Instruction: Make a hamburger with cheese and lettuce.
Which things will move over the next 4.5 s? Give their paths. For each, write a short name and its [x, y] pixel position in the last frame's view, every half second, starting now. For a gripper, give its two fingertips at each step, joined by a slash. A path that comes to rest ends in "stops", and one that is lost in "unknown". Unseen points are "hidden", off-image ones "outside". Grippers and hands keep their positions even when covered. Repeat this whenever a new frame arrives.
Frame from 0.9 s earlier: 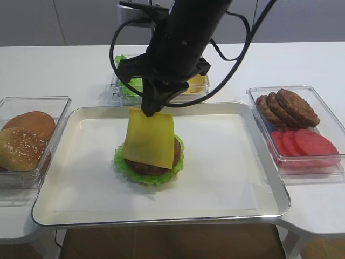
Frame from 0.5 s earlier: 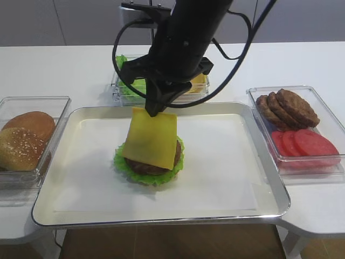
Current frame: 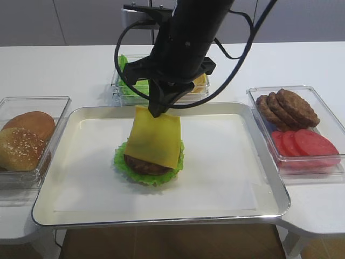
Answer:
yellow cheese slice: [154, 138] [158, 144] stops
robot's right gripper: [154, 112]/[156, 112] [150, 113]/[161, 111] [173, 95]/[193, 88] [200, 66]/[221, 57] [238, 36]/[264, 26] [326, 2]/outside outside stops

